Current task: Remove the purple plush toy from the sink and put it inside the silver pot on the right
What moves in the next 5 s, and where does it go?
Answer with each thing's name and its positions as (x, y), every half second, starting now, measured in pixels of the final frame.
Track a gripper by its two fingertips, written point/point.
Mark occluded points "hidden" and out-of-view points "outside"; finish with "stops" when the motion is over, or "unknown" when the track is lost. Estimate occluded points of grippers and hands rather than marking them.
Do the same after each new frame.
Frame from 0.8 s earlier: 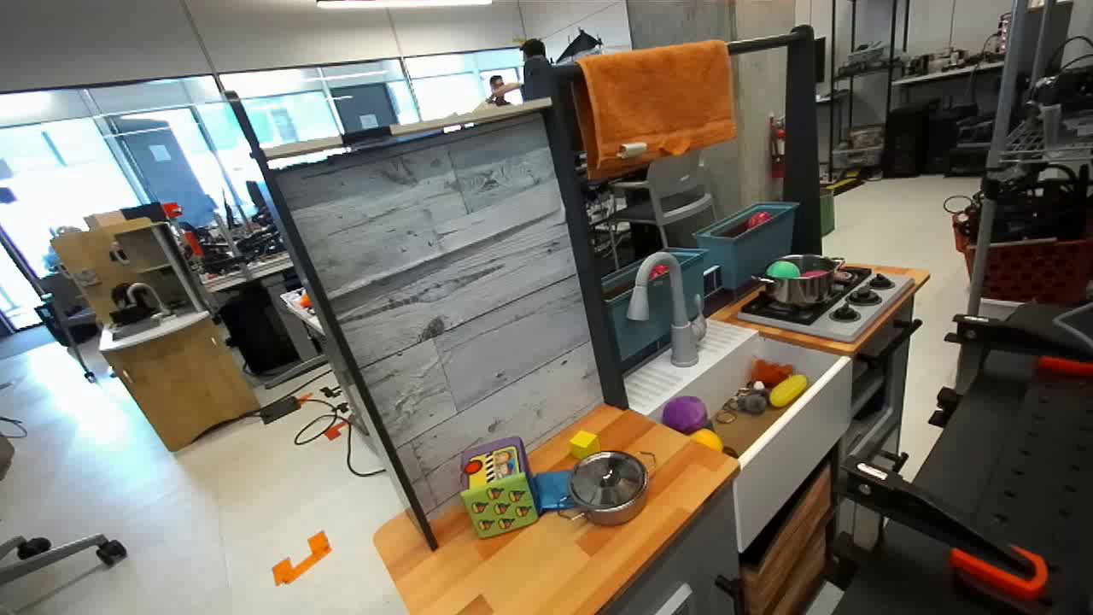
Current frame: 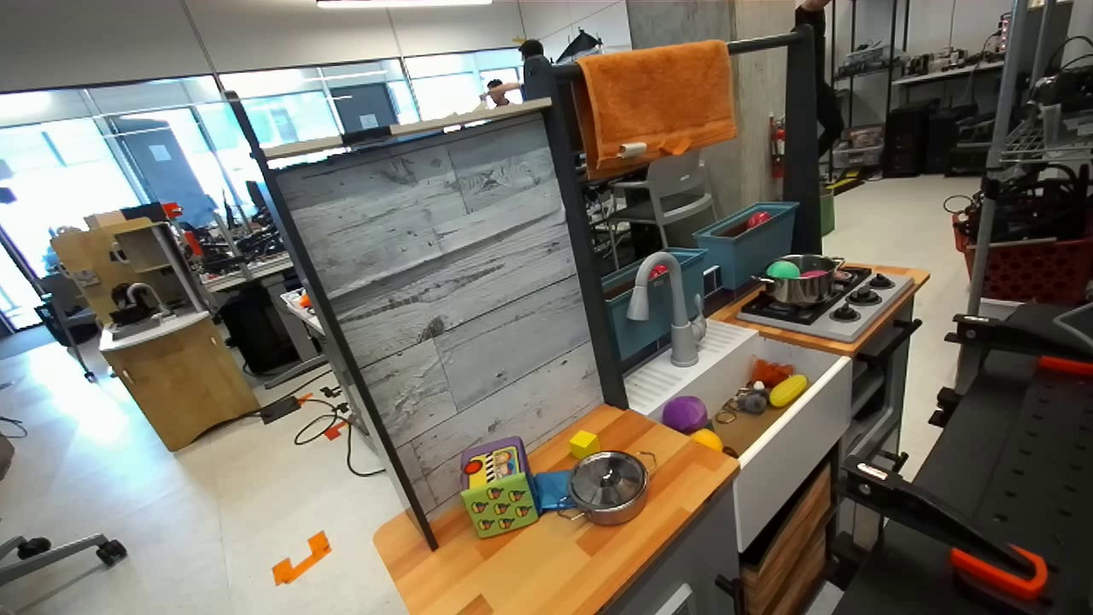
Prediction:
gripper: outside (1072, 34)/outside (1047, 38)/(1048, 8) (954, 50)/(934, 28) (759, 92)/(717, 81) (724, 177)/(678, 179) (757, 239)/(713, 247) (739, 311)/(696, 324) (725, 353)/(680, 366) (718, 375)/(674, 389) (705, 396)/(661, 412)

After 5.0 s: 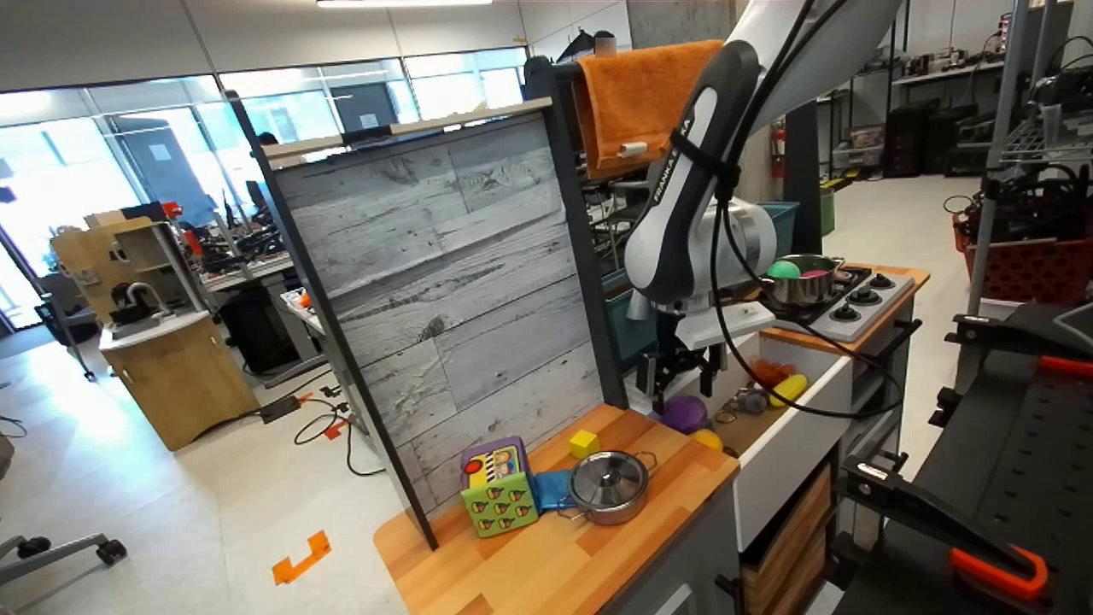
purple plush toy: (685, 415) (687, 413) (687, 413) (719, 372) (752, 331) (783, 289) (794, 252) (827, 231) (804, 244) (789, 256) (803, 263)
gripper: (705, 396)/(661, 412) (697, 407)/(666, 419) (689, 413)/(677, 417) (712, 391)/(700, 395) (744, 335)/(732, 338) (790, 290)/(777, 291) (800, 250)/(787, 251) (841, 228)/(827, 230) (811, 241)/(798, 241) (798, 250)/(785, 250) (822, 239)/(805, 239)

